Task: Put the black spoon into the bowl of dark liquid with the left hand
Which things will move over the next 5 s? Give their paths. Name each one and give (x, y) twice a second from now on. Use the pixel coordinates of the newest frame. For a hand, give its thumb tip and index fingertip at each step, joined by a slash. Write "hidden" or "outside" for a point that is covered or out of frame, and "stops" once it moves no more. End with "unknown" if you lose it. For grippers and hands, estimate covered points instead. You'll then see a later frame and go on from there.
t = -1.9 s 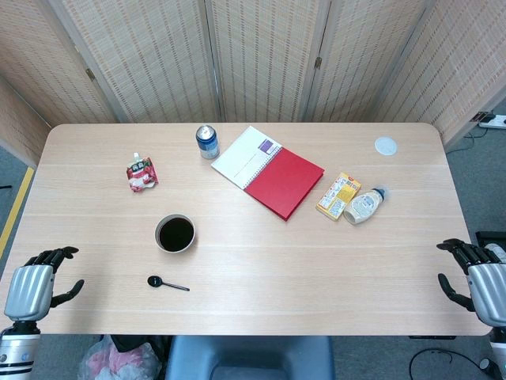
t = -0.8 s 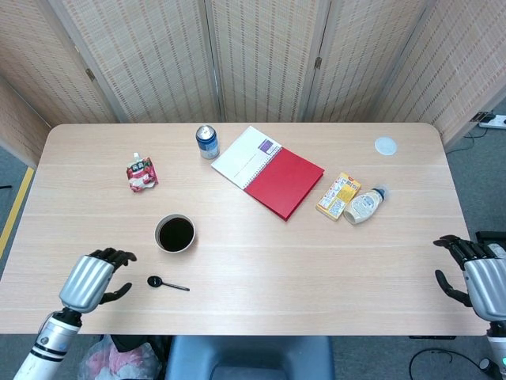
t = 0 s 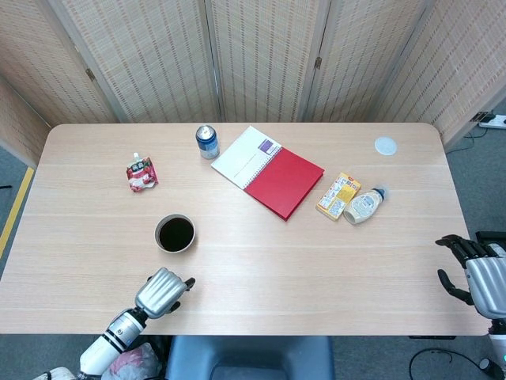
black spoon: (168, 283) (168, 283) (168, 283) (168, 283) (167, 281) (167, 279) (164, 276) (163, 262) (180, 247) (191, 239) (184, 233)
left robot hand: (179, 303)/(191, 286) (187, 294)/(196, 279) (183, 290)/(190, 281) (182, 289)/(187, 283) (181, 288)/(185, 283) (180, 288)/(184, 283) (178, 286)/(181, 280) (175, 269)/(177, 264) (193, 253)/(195, 247) (206, 241)/(207, 236) (198, 232)/(199, 227)
right robot hand: (440, 270)/(436, 241) (442, 271)/(439, 242) (444, 271)/(441, 243) (445, 272)/(442, 243) (446, 272)/(443, 243) (447, 272)/(444, 242) (445, 272)/(442, 242) (443, 272)/(441, 243) (447, 274)/(444, 244) (451, 275)/(450, 245) (454, 276)/(453, 246)

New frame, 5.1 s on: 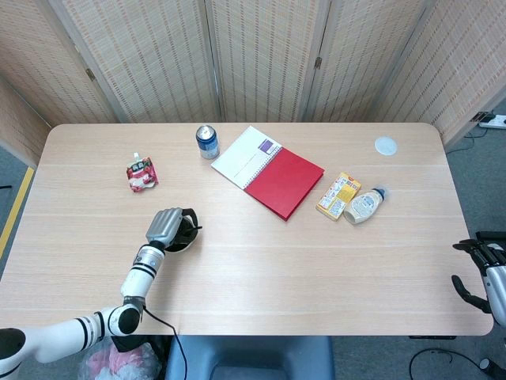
black spoon: (182, 232) (179, 239) (187, 233) (170, 234) (183, 237) (172, 232) (179, 239) (178, 233) (174, 236) (180, 236) (172, 234)
left robot hand: (196, 230)/(196, 226) (193, 241)/(194, 236) (202, 232)/(202, 227) (183, 233)/(183, 227) (198, 237)/(198, 233) (186, 230)/(187, 226) (194, 240)/(195, 235) (192, 231)/(192, 226) (189, 236)/(190, 230) (193, 236)/(194, 231) (185, 234)/(186, 228)

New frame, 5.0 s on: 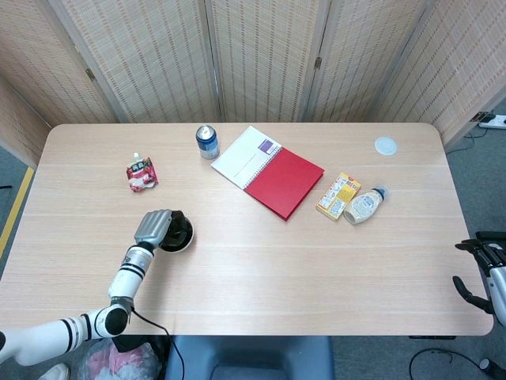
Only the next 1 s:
left robot hand: (185, 234)/(186, 228) (168, 242)/(166, 204) (113, 257)/(108, 218)
right robot hand: (455, 277)/(455, 246) (453, 276)/(453, 245) (442, 279)/(441, 245)

